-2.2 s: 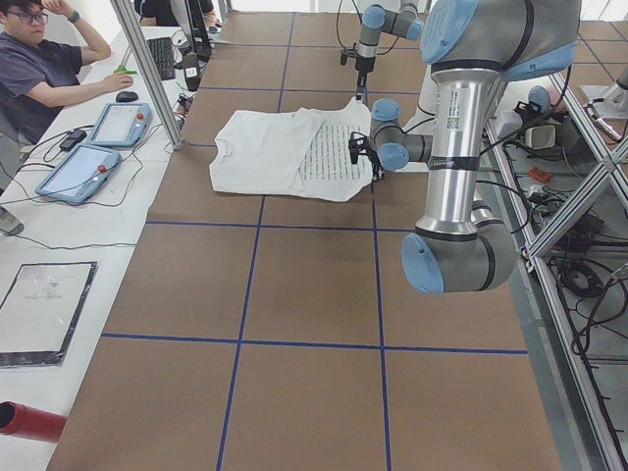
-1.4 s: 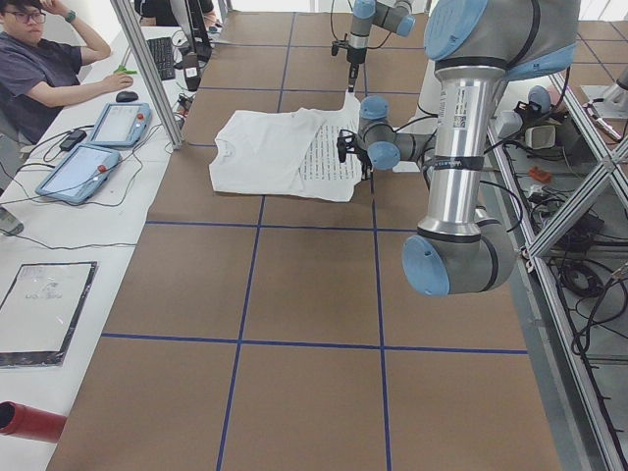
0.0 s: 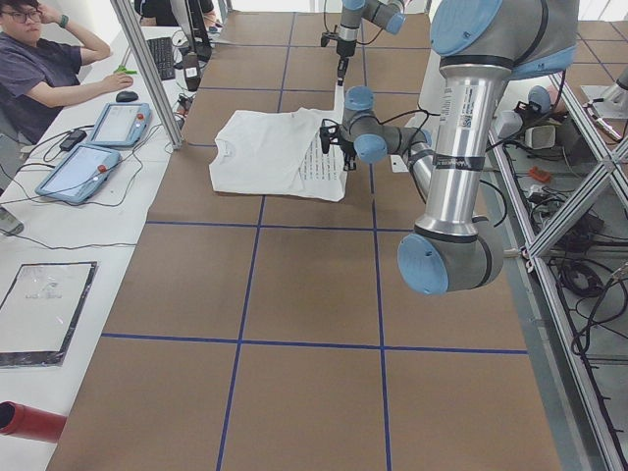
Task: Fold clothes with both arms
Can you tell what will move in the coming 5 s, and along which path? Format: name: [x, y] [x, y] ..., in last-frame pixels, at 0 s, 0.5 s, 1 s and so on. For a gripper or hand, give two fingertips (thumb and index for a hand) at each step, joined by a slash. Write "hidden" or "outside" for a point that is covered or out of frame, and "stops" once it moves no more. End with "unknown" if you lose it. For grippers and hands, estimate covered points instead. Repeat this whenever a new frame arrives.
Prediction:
white T-shirt: [281, 153] [274, 154] [266, 154] [264, 153] [262, 151] [259, 151] [255, 153] stops
hand on the left: [126, 75]/[133, 80] [126, 75]/[133, 80] [126, 75]/[133, 80] [125, 74]/[134, 79] [125, 72]/[134, 78] [116, 65]/[125, 72] [100, 54]/[109, 62] [71, 53]/[79, 61] [34, 58]/[41, 63] [23, 60]/[30, 65] [21, 63]/[29, 66]
hand on the right: [41, 16]/[33, 8] [42, 15]/[35, 7] [43, 14]/[36, 5] [47, 10]/[40, 3] [53, 6]/[44, 1] [67, 23]/[58, 23] [87, 56]/[79, 61] [89, 72]/[82, 80] [81, 80]/[75, 89] [81, 85]/[77, 94] [83, 89]/[81, 97]
robot's left gripper: [342, 166]/[342, 165] [314, 147]/[314, 147] [271, 150]/[271, 149] [243, 159]/[243, 159] [229, 171]/[229, 171] [223, 178]/[223, 178] [216, 185]/[216, 184] [214, 181]/[214, 181] [215, 178]/[215, 177] [217, 184]/[214, 167] [217, 181]/[214, 161]
robot's right gripper: [337, 84]/[337, 84] [312, 75]/[312, 75] [279, 72]/[279, 72] [254, 83]/[255, 83] [247, 91]/[247, 91] [246, 94]/[247, 93] [246, 96]/[246, 96] [245, 96]/[245, 96] [245, 96]/[246, 96] [243, 98]/[249, 92] [266, 103]/[273, 94]

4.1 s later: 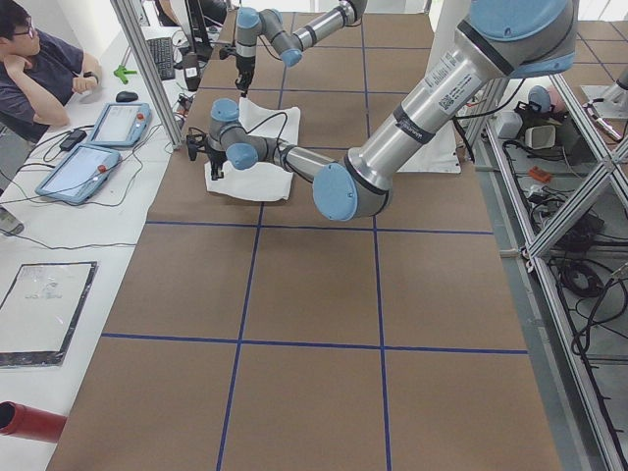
white T-shirt: [254, 155] [254, 155] [254, 155] [254, 155] [255, 154] [260, 149] [266, 144] [279, 138] [306, 128] [333, 118] [343, 115]
hand on the left: [24, 59]/[31, 64] [22, 61]/[30, 65] [21, 63]/[29, 66] [20, 65]/[27, 66] [20, 64]/[27, 64] [20, 63]/[23, 60] [20, 62]/[19, 56] [20, 61]/[15, 53] [21, 60]/[11, 54] [21, 59]/[6, 56] [42, 63]/[33, 62]
hand on the right: [78, 82]/[74, 91] [81, 86]/[78, 94] [84, 90]/[82, 98] stops
robot's left gripper: [215, 179]/[215, 176] [217, 184]/[214, 165] [217, 180]/[214, 160] [217, 179]/[214, 158] [217, 180]/[214, 160] [217, 182]/[214, 162] [217, 181]/[214, 161] [218, 180]/[215, 159] [220, 180]/[218, 159] [221, 179]/[218, 159] [223, 175]/[221, 154]
robot's right gripper: [245, 97]/[246, 96] [244, 98]/[251, 90] [276, 104]/[282, 95] [296, 111]/[301, 101] [298, 114]/[302, 106] [299, 113]/[300, 111] [301, 106]/[301, 106] [322, 83]/[322, 83] [363, 79]/[363, 79] [399, 86]/[399, 85] [393, 91]/[390, 86]

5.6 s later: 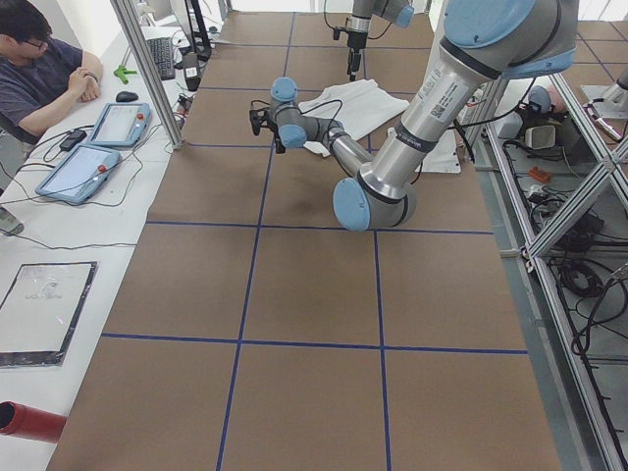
white T-shirt: [343, 115] [343, 115] [343, 115] [343, 115] [340, 117] [331, 122] [315, 133] [299, 140] [286, 143] [281, 145] [279, 145]
hand on the left: [84, 71]/[92, 76] [85, 70]/[93, 76] [85, 70]/[94, 75] [79, 70]/[88, 75] [79, 73]/[88, 77] [81, 75]/[91, 79] [84, 76]/[94, 83] [67, 68]/[76, 75] [27, 49]/[34, 51] [20, 40]/[17, 32] [17, 36]/[11, 25]
robot's left gripper: [281, 151]/[277, 131] [322, 154]/[314, 136] [331, 159]/[323, 143] [330, 158]/[324, 145] [324, 149]/[324, 149] [299, 151]/[299, 151] [272, 164]/[272, 163] [242, 159]/[241, 159] [223, 160]/[223, 159] [219, 163]/[218, 152] [221, 167]/[219, 146]
robot's right gripper: [351, 80]/[349, 75] [340, 75]/[338, 70] [338, 76]/[337, 71] [337, 76]/[336, 71] [336, 78]/[336, 72] [335, 81]/[334, 75] [334, 82]/[334, 76] [333, 85]/[333, 78] [330, 90]/[331, 83] [330, 92]/[330, 85] [325, 101]/[324, 93]

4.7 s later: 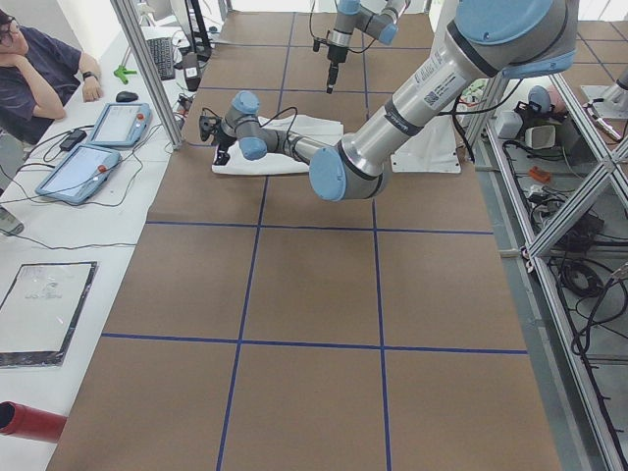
hand on the left: [17, 36]/[11, 25] [17, 36]/[11, 25] [17, 36]/[11, 25] [16, 36]/[10, 25] [16, 36]/[10, 25] [16, 36]/[10, 26] [16, 36]/[10, 26] [16, 36]/[10, 26] [15, 36]/[9, 26] [15, 40]/[8, 31] [17, 47]/[7, 42]
robot's left gripper: [217, 164]/[215, 146] [228, 172]/[226, 150] [257, 158]/[255, 136] [273, 154]/[271, 132] [274, 156]/[272, 134] [274, 157]/[272, 135] stops
robot's right gripper: [329, 93]/[329, 87] [322, 106]/[321, 96] [320, 121]/[316, 109] [328, 130]/[322, 116] [335, 134]/[328, 120] [339, 137]/[333, 124] [338, 135]/[334, 128] [337, 134]/[334, 129] [336, 131]/[336, 131] [336, 130]/[336, 130] [338, 121]/[338, 121]

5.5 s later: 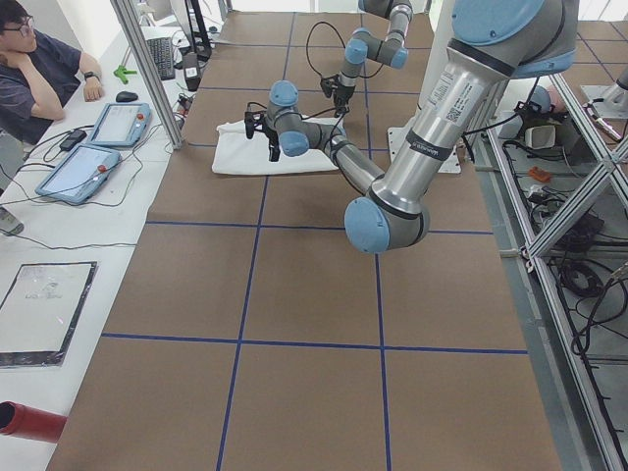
hand on the right: [85, 92]/[86, 100] [85, 92]/[86, 100] [87, 92]/[89, 100] [89, 92]/[92, 100] [98, 93]/[106, 98] [111, 95]/[123, 96] stops
robot's right gripper: [337, 116]/[337, 116] [332, 114]/[331, 111] [330, 119]/[324, 106] [322, 123]/[316, 108] [321, 125]/[315, 110] [323, 125]/[317, 110] [323, 123]/[317, 108] [324, 113]/[319, 98] [322, 110]/[317, 95] [307, 117]/[302, 102] [298, 119]/[294, 105]

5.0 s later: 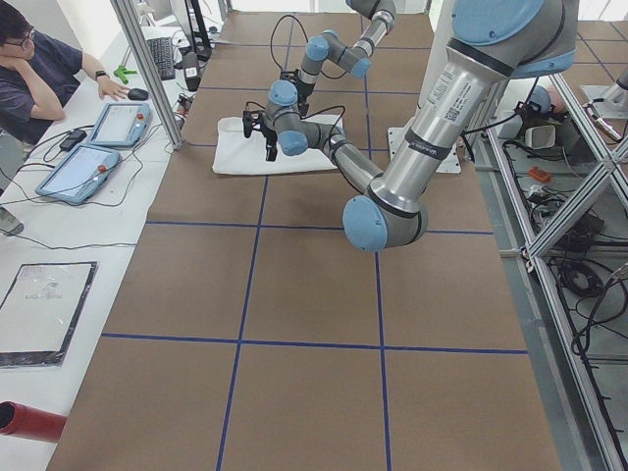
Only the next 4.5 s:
robot's left gripper: [268, 160]/[267, 138] [268, 163]/[266, 142] [267, 164]/[265, 143] [266, 164]/[265, 143] [266, 164]/[265, 143] [266, 164]/[265, 143] [266, 163]/[265, 142] [280, 159]/[278, 137] [323, 155]/[316, 136] [346, 167]/[338, 151]
robot's right gripper: [298, 119]/[294, 105] [294, 119]/[289, 104] [293, 120]/[288, 105] [284, 126]/[279, 111] [280, 129]/[275, 114] [278, 122]/[274, 107] [277, 108]/[273, 95] [287, 100]/[283, 89] [302, 89]/[302, 80] [314, 86]/[314, 79]

